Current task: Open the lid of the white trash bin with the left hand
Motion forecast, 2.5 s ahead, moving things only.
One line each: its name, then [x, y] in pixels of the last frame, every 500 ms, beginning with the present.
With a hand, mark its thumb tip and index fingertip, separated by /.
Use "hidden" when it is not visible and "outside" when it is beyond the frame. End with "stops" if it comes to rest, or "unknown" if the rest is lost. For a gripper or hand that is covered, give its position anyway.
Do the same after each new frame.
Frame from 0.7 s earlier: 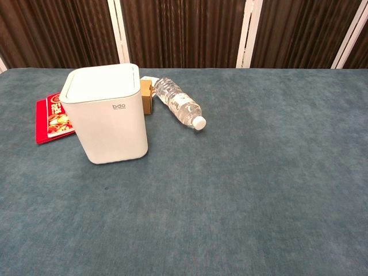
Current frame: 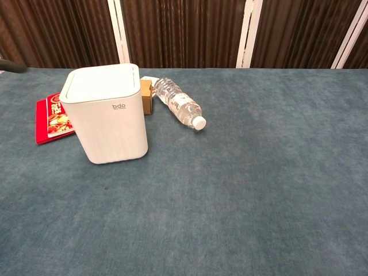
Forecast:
white trash bin lid: [101, 82] [101, 82] [100, 83] [99, 72] [97, 54] [97, 54]
left hand: [0, 118]/[26, 70] [69, 125]/[94, 84] [96, 129]/[116, 89] [94, 117]/[117, 71] [95, 89]/[120, 40] outside

